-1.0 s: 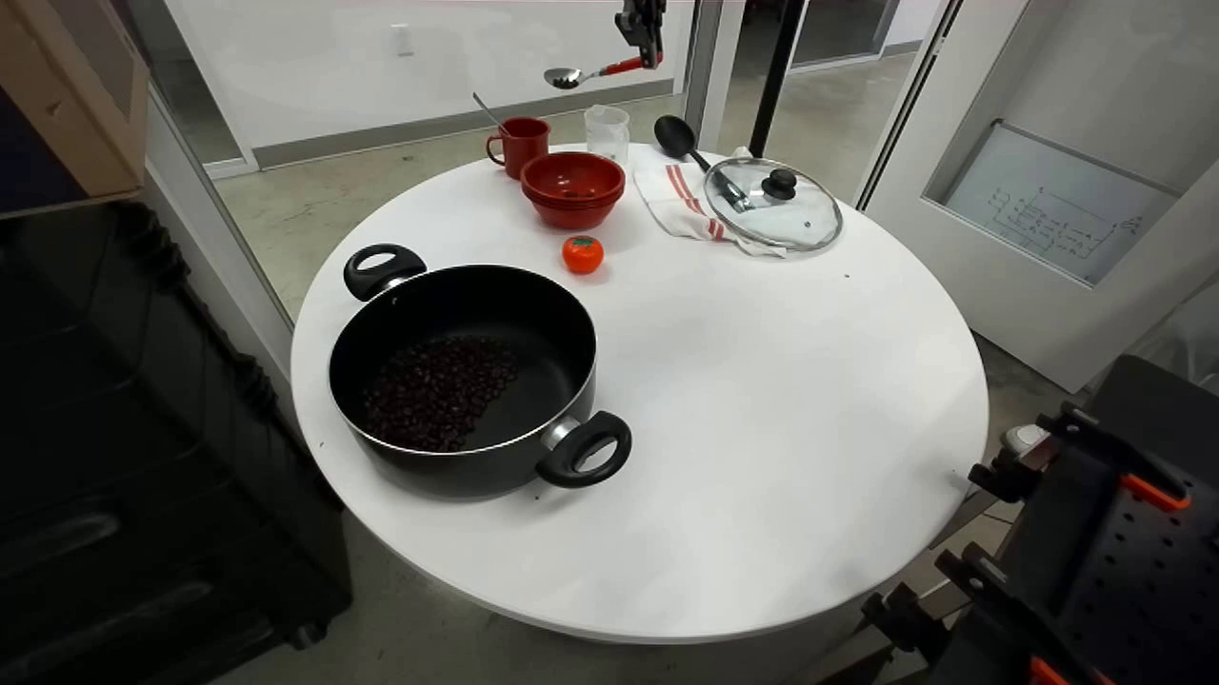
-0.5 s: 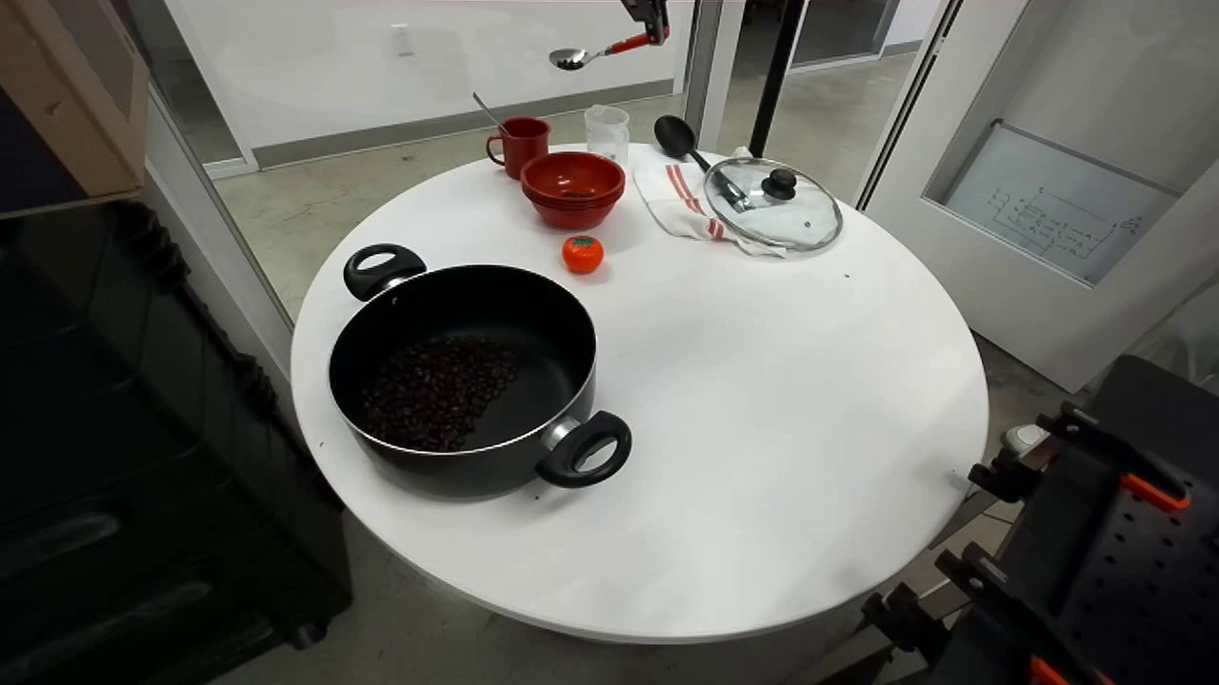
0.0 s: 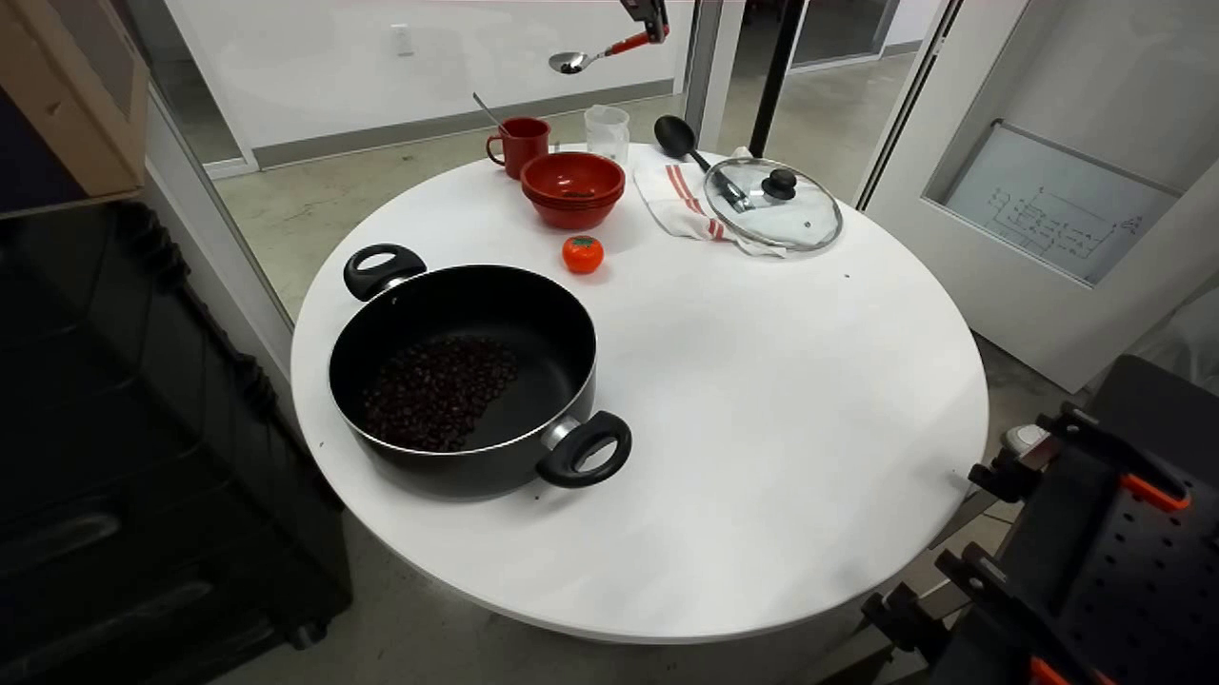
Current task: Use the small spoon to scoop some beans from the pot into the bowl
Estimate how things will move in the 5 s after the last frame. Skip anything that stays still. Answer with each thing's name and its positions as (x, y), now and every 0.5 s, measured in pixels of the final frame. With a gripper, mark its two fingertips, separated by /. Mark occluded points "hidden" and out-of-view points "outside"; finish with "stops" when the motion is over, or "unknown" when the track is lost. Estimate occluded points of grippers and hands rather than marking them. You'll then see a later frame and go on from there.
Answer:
small metal spoon with red handle: (600, 53) (598, 51) (596, 48) (594, 46) (594, 46) (593, 44) (585, 51) (573, 62) (562, 73) (508, 92) (508, 132)
gripper: (662, 28)/(659, 39) (659, 23)/(656, 34) (656, 18)/(653, 29) (654, 12)/(652, 24) (652, 10)/(651, 23) (651, 5)/(651, 18) (645, 5)/(645, 18) (639, 4)/(639, 17) (625, 31)/(624, 43) (572, 67)/(568, 76) (573, 106)/(570, 113)

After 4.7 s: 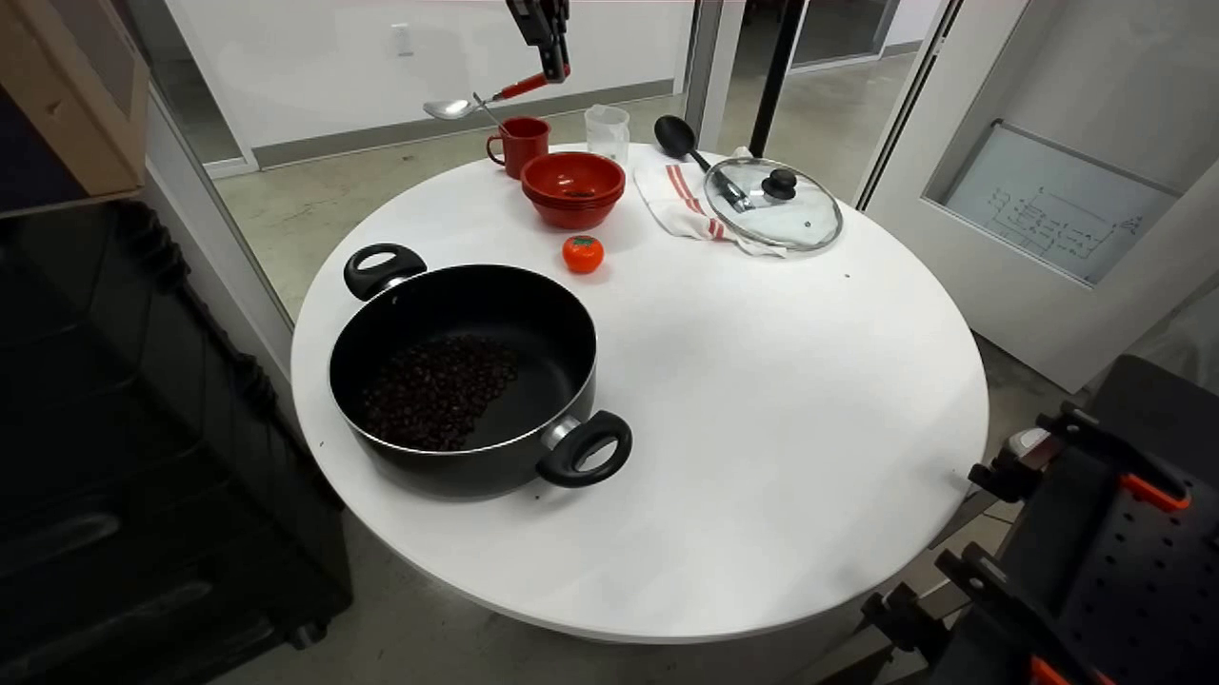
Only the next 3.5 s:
small metal spoon with red handle: (488, 99) (518, 148) (548, 197) (577, 234) (610, 256) (626, 287) (625, 300) (623, 298)
gripper: (563, 74)/(559, 82) (584, 125)/(582, 131) (620, 174)/(621, 180) (646, 206)/(650, 211) (672, 227)/(677, 234) (688, 264)/(694, 270) (683, 287)/(688, 294) (668, 274)/(681, 291)

